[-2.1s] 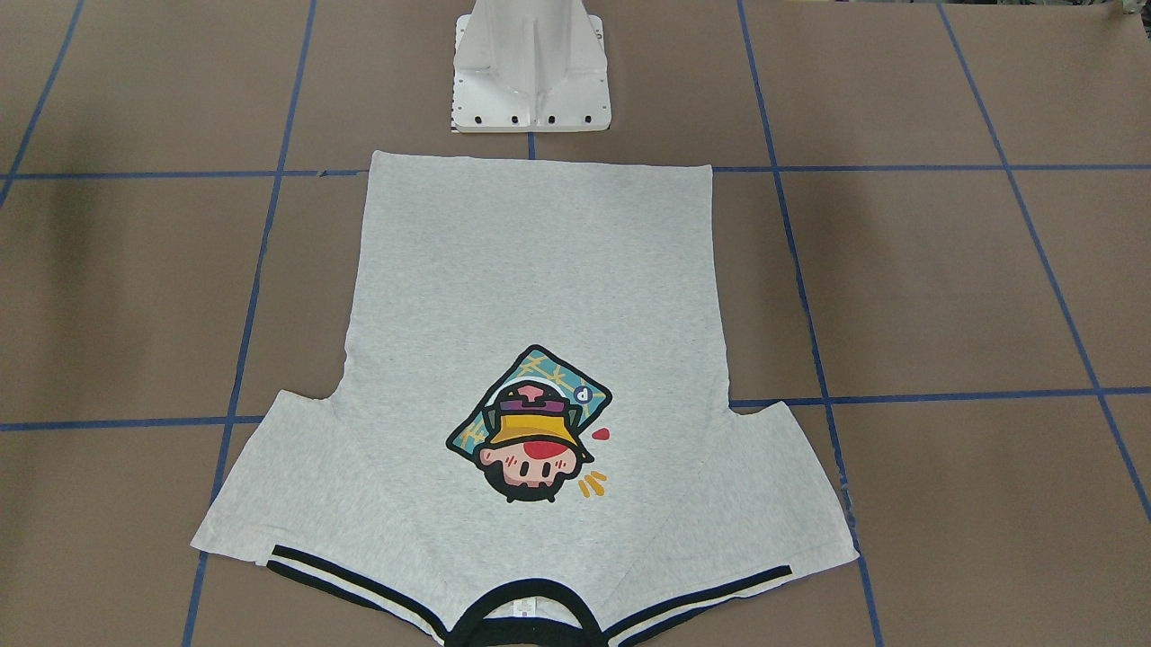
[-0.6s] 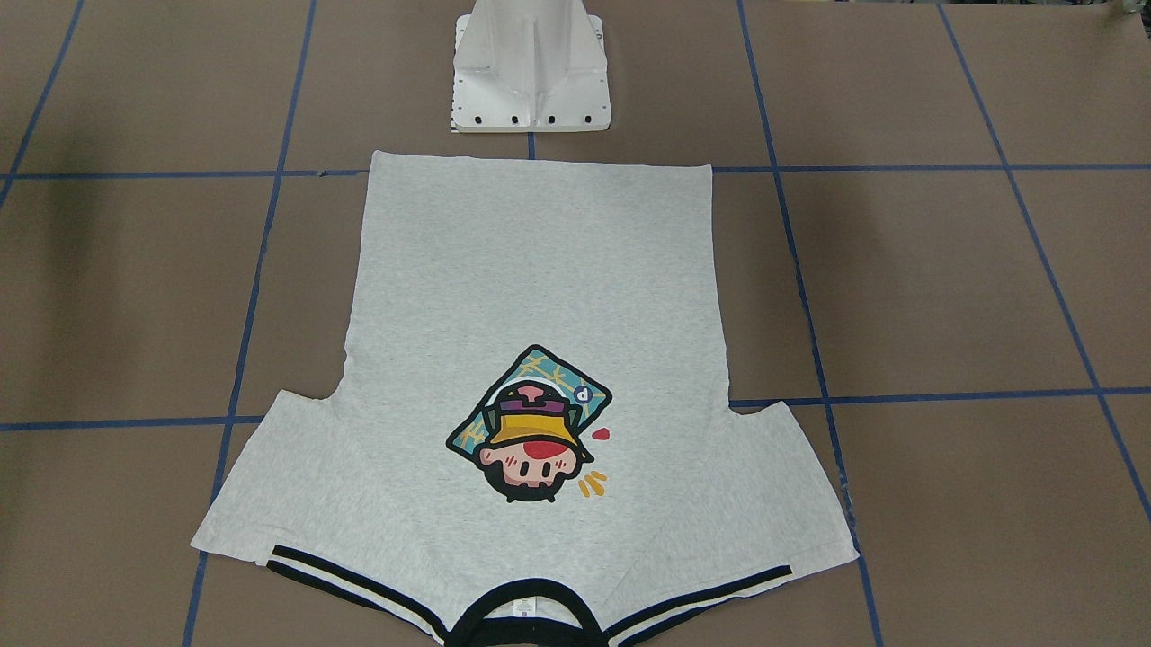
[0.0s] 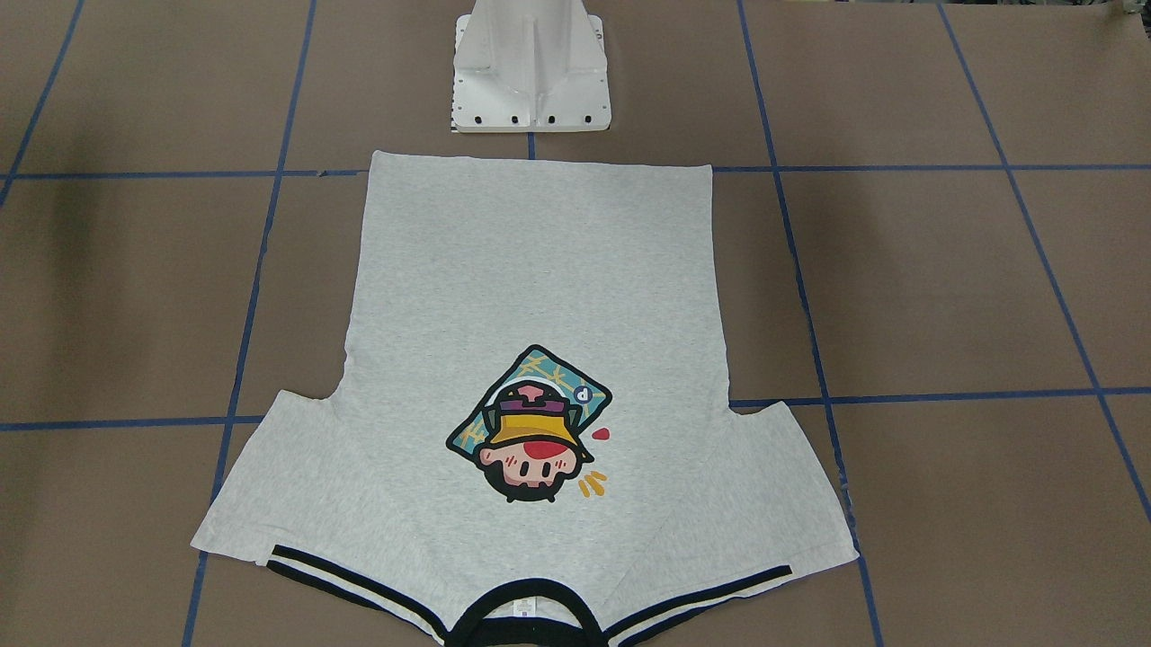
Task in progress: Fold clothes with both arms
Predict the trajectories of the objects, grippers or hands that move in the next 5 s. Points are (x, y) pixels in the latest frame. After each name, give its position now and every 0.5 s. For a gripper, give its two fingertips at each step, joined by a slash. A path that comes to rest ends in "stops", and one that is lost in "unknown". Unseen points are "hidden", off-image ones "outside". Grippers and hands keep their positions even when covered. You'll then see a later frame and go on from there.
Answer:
grey cartoon-print T-shirt: (529, 408) (529, 408) (529, 408) (529, 408) (531, 408) (533, 408) (536, 408) (546, 405) (557, 401) stops
robot's left gripper: outside outside outside outside outside outside outside outside outside outside outside/(1080, 307)
robot's right gripper: outside (59, 328)/outside (158, 459)/(83, 460) (211, 539)/(144, 531) (227, 551)/(165, 540) (217, 549)/(192, 543) (225, 550)/(225, 550) (382, 516)/(381, 516) (422, 542)/(422, 542) (401, 566)/(398, 565) (432, 542)/(388, 530)

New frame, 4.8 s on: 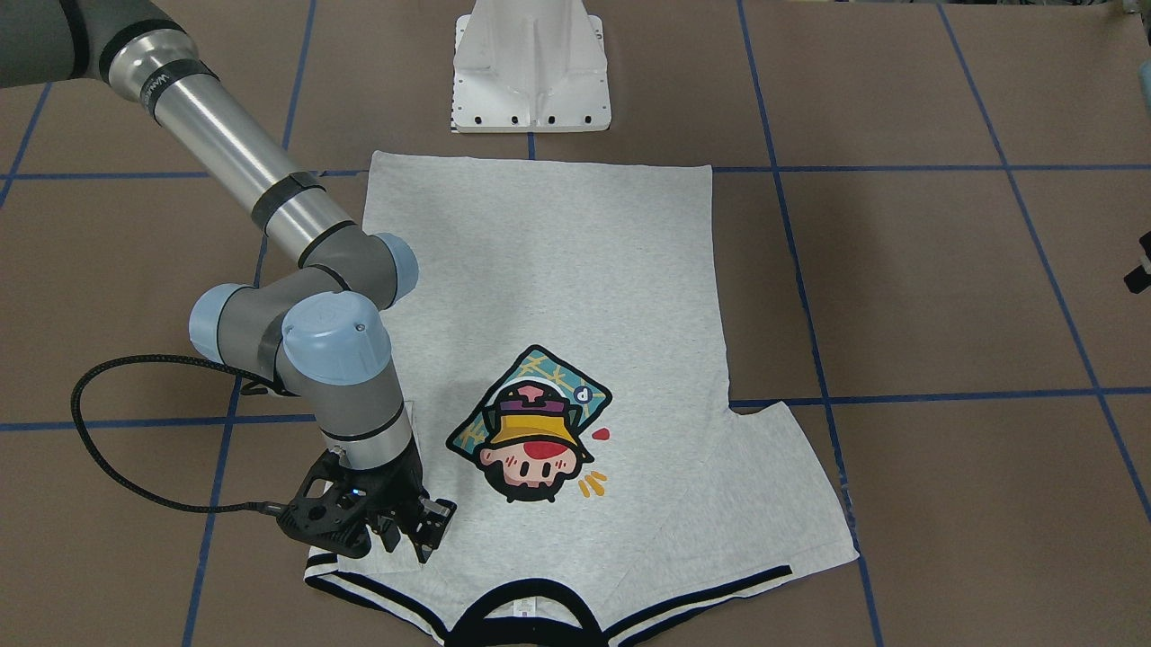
robot's left gripper: outside/(1128, 290) (1037, 363)/(972, 349) (961, 468)/(900, 460) (949, 538)/(886, 531) (880, 546)/(831, 543) (854, 548)/(820, 546) (850, 546)/(821, 544) (855, 550)/(826, 549) (857, 551)/(828, 550) (851, 550)/(831, 549) (833, 549)/(832, 549)
robot's right gripper: (424, 557)/(397, 548) (409, 477)/(344, 464) (306, 354)/(246, 349) (238, 321)/(182, 316) (214, 319)/(160, 312) (211, 322)/(157, 315) stops

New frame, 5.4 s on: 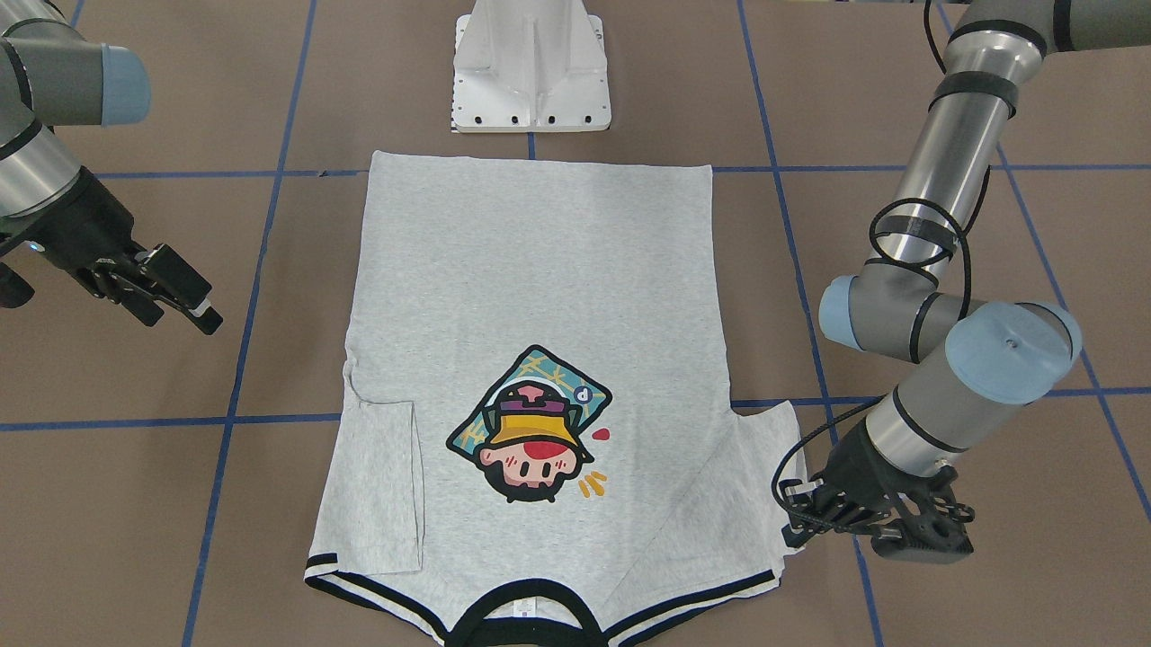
robot's left gripper: (788, 542)/(787, 542) (709, 533)/(708, 533) (694, 572)/(687, 573) (717, 544)/(665, 544) (725, 429)/(678, 418) (751, 360)/(706, 343) (759, 355)/(714, 339) (763, 357)/(718, 342) (768, 358)/(723, 343) (769, 358)/(724, 344) (749, 334)/(707, 326)
robot's right gripper: (216, 329)/(160, 322) (212, 332)/(157, 324) (208, 333)/(153, 325) (226, 332)/(173, 322) (334, 285)/(282, 268) (414, 215)/(369, 198) (414, 184)/(375, 165) (404, 170)/(368, 151) (395, 165)/(371, 152) (389, 164)/(373, 156) (378, 152)/(377, 152)

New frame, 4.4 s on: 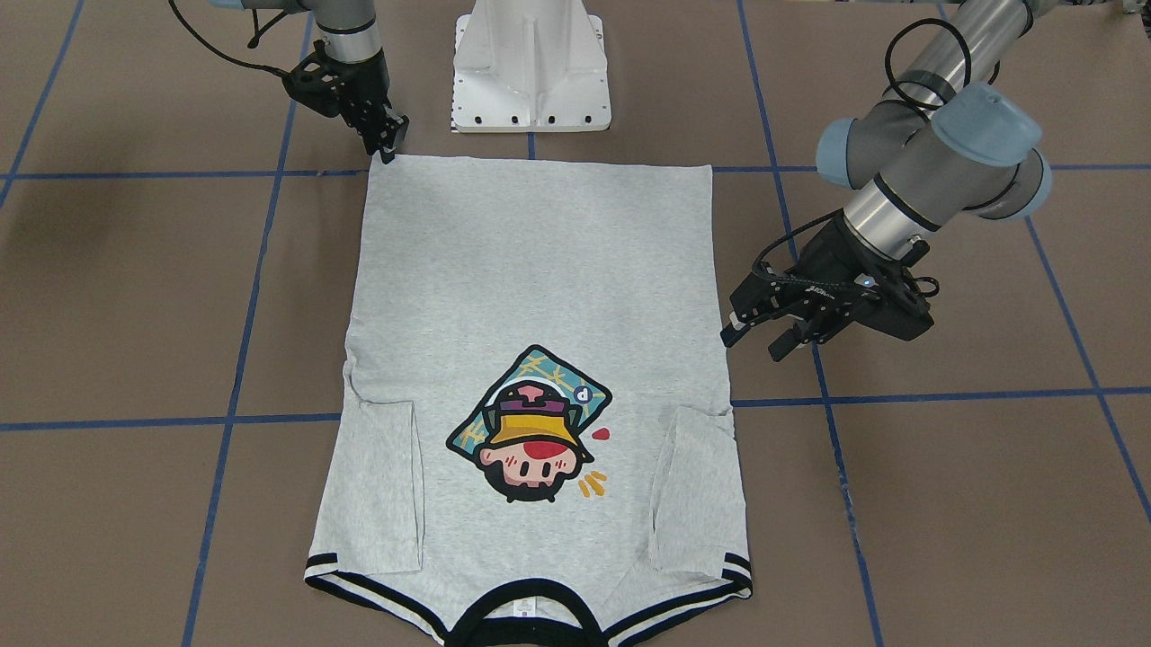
robot's left gripper: (769, 358)/(724, 344) (755, 344)/(712, 334) (748, 262)/(709, 260) (750, 197)/(710, 201) (730, 160)/(684, 170) (723, 163)/(683, 172) (710, 171)/(696, 174) (700, 167)/(700, 167) (674, 113)/(673, 113) (667, 86)/(666, 86) (701, 213)/(700, 213)
robot's right gripper: (391, 164)/(373, 154) (378, 154)/(377, 153) (380, 144)/(379, 144) (381, 140)/(380, 140) (381, 140)/(380, 140) (379, 141)/(379, 140) (380, 141)/(379, 140) (380, 137)/(380, 137) (363, 111)/(363, 111) (352, 110)/(351, 109) (364, 215)/(364, 215)

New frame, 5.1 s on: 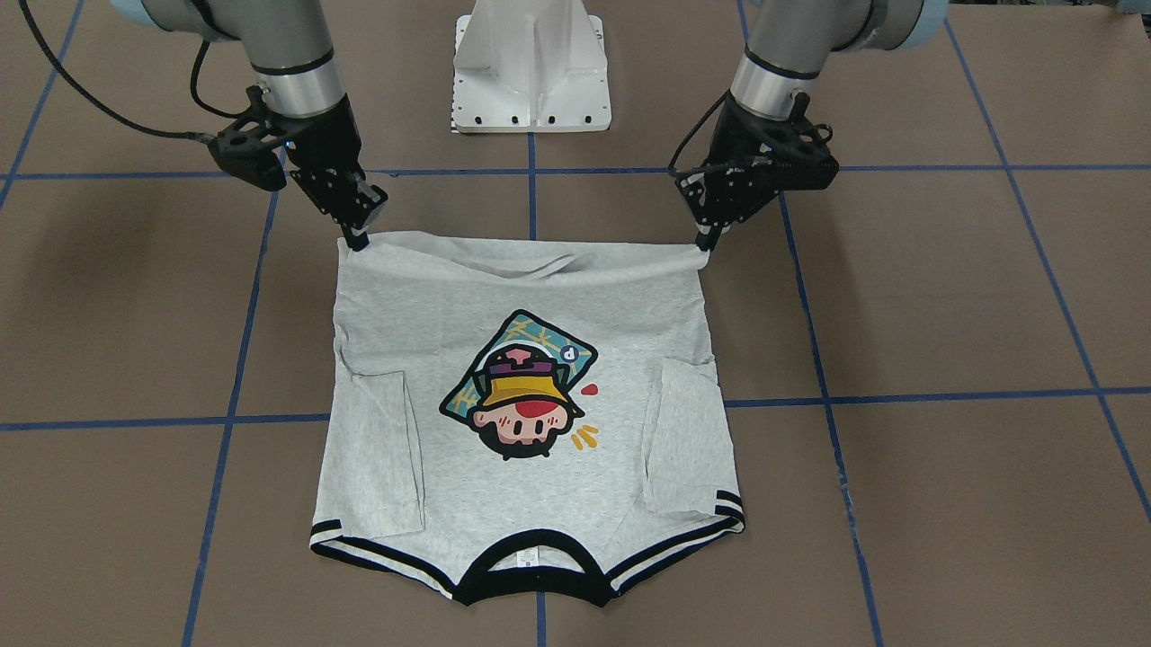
grey cartoon-print T-shirt: (527, 410) (528, 424) (529, 439) (529, 450) stops
robot's left gripper: (703, 251)/(702, 251) (727, 386)/(727, 386) (747, 454)/(746, 455) (760, 488)/(760, 488) (760, 493)/(759, 493) (771, 497)/(768, 497) (825, 513)/(791, 515) stops
robot's right gripper: (360, 249)/(360, 248) (344, 359)/(343, 359) (321, 460)/(320, 460) (298, 502)/(297, 502) (291, 525)/(290, 524) (305, 537)/(299, 532) (362, 504)/(314, 473) (347, 395)/(303, 366) (348, 364)/(310, 334) (354, 355)/(319, 326) (355, 347)/(335, 330)

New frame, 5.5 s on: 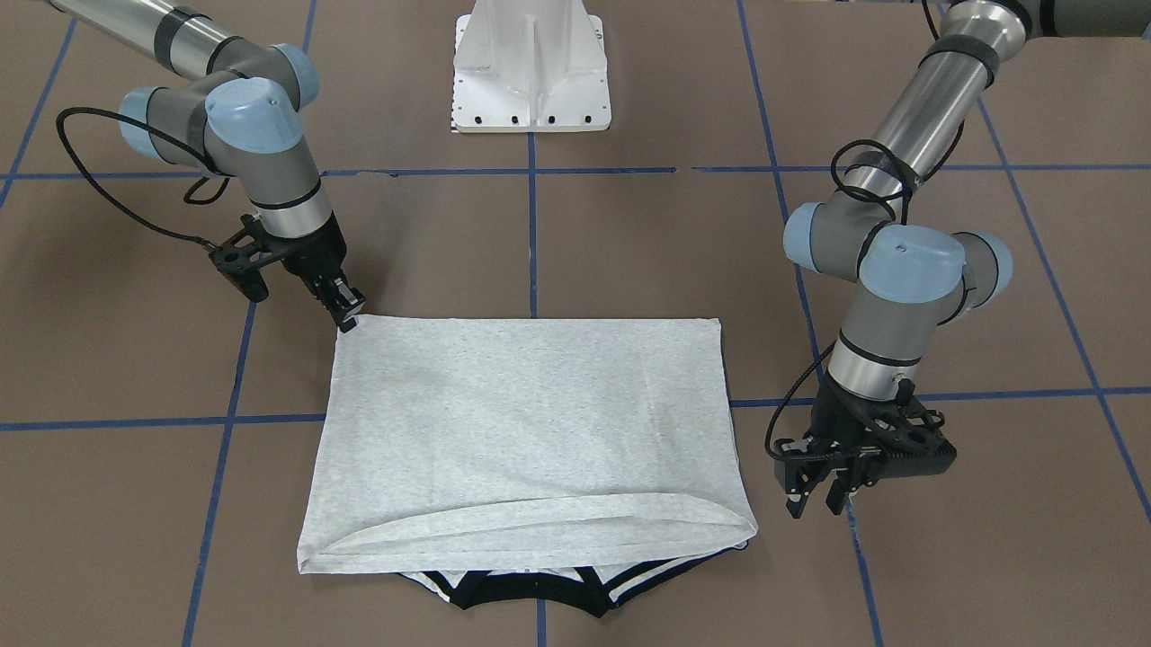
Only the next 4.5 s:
grey cartoon-print T-shirt: (529, 455) (486, 370) (446, 290) (440, 277) (439, 273) (439, 273) (445, 277) (477, 297) (510, 317) (538, 334)
robot's left gripper: (829, 512)/(792, 515) (790, 474)/(751, 472) (727, 343)/(679, 332) (674, 241)/(628, 229) (665, 219)/(619, 217) (652, 221)/(607, 231) (649, 240)/(614, 251) (646, 256)/(628, 262) (675, 302)/(674, 302) (708, 443)/(708, 444)
robot's right gripper: (348, 329)/(347, 328) (334, 224)/(333, 223) (361, 111)/(360, 110) (372, 72)/(362, 65) (400, 116)/(363, 86) (348, 171)/(308, 141) (323, 205)/(282, 173) stops

